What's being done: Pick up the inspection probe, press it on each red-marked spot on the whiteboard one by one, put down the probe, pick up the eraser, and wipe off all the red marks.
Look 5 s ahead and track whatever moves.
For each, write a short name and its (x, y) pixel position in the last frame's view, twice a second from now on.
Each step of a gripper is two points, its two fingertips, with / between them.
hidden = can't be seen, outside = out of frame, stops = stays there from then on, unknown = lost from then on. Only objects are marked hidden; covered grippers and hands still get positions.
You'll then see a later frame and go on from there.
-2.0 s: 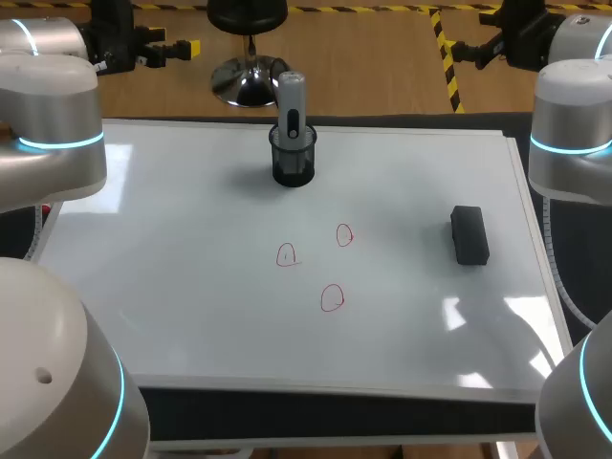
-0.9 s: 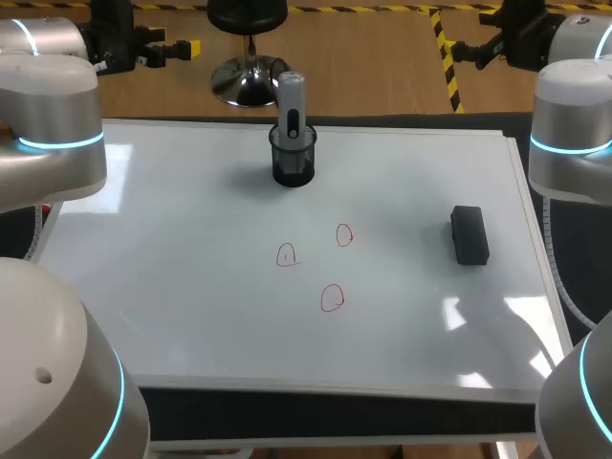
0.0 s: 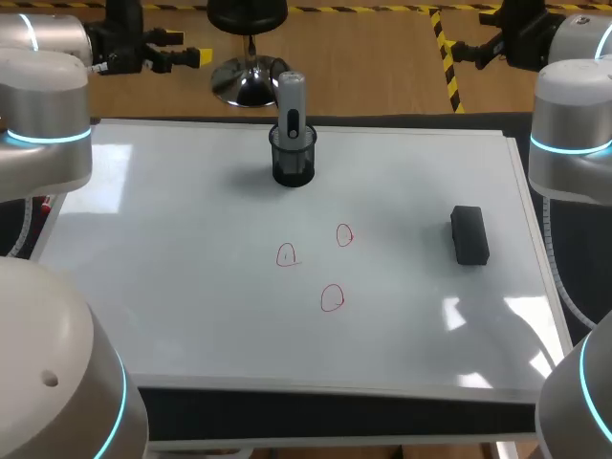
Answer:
robot's left gripper: (183, 37)/(209, 50) (204, 41)/(221, 61) (217, 51)/(226, 70) (225, 64)/(231, 82) (240, 73)/(243, 91) (256, 79)/(256, 97) (274, 85)/(273, 104) (285, 95)/(283, 115) (295, 100)/(292, 120) stops

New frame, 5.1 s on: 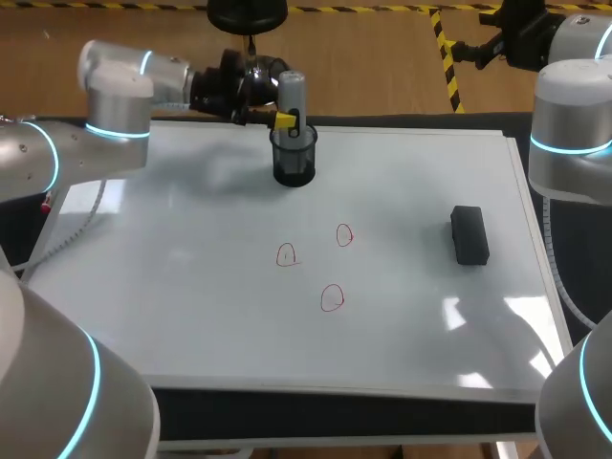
grey inspection probe: (292, 122) (294, 121) (295, 118) (297, 111) (298, 104) (299, 98) (300, 96) (297, 91) (297, 80) (295, 72) (295, 72)
robot's left gripper: (299, 97)/(295, 117) (306, 98)/(301, 117) (310, 101)/(307, 114) (313, 97)/(309, 111) (313, 87)/(309, 103) (316, 84)/(310, 103) (317, 82)/(312, 102) (314, 76)/(309, 95) (314, 65)/(309, 85) (314, 56)/(308, 77) (314, 56)/(308, 77)

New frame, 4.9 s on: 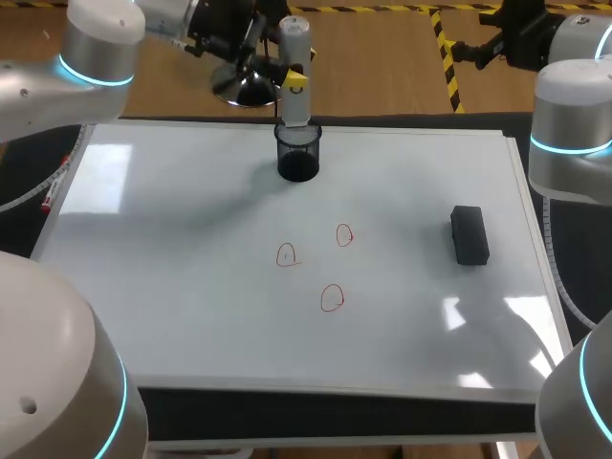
grey inspection probe: (295, 72) (295, 72) (297, 72) (292, 88) (286, 108) (280, 128) (280, 152) (281, 172) (279, 185) (278, 199) (280, 204)
robot's left gripper: (314, 56)/(308, 77) (314, 56)/(308, 77) (314, 57)/(308, 78) (321, 65)/(314, 87) (312, 87)/(304, 109) (299, 110)/(291, 133) (297, 136)/(290, 158) (302, 160)/(294, 182) (302, 173)/(295, 195) (296, 182)/(289, 204) (295, 189)/(289, 212)

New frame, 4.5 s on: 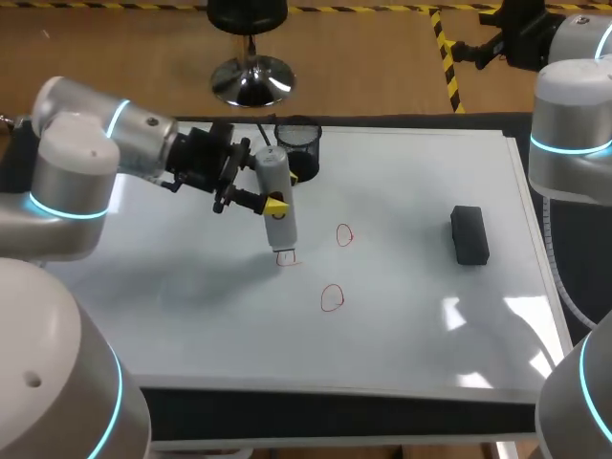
grey inspection probe: (278, 199) (280, 204) (282, 210) (285, 213) (289, 214) (293, 215) (293, 218) (292, 220) (288, 221) stops
robot's left gripper: (296, 182)/(289, 204) (295, 189)/(289, 212) (300, 195)/(294, 217) (303, 197)/(297, 219) (308, 200)/(302, 221) (313, 202)/(306, 223) (312, 207)/(304, 228) (312, 212)/(306, 232) (306, 215)/(300, 236) stops

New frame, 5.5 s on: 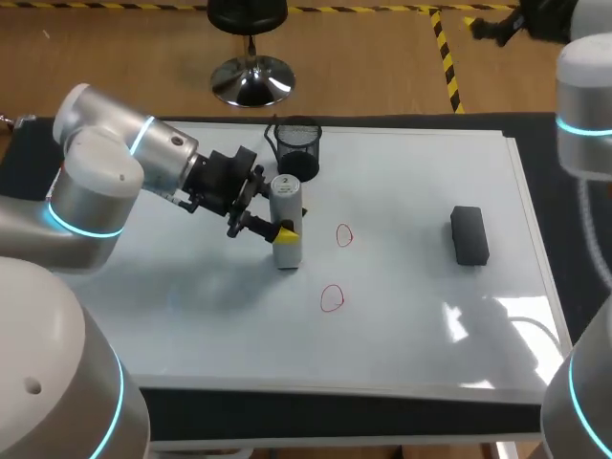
robot's right gripper: (464, 19)/outside (490, 13)/outside (492, 11)/outside (518, 37)/(556, 12) (517, 38)/(557, 11) (516, 37)/(556, 11) (524, 49)/(568, 25) (537, 80)/(587, 59) (528, 120)/(583, 103) (524, 124)/(580, 109) (524, 124)/(580, 109)

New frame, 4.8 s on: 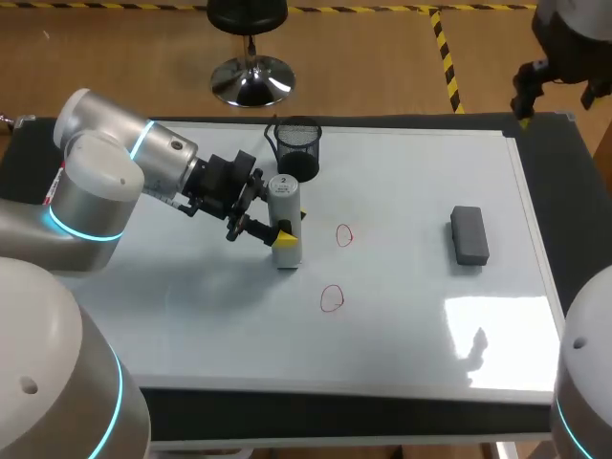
robot's right gripper: (524, 124)/(580, 109) (512, 139)/(567, 126) (499, 164)/(555, 158) (472, 181)/(524, 178) (461, 201)/(511, 202) (449, 219)/(497, 218) (442, 229)/(488, 227) (443, 239)/(489, 237) (442, 242)/(488, 240) (451, 247)/(476, 246) (450, 244)/(476, 243)

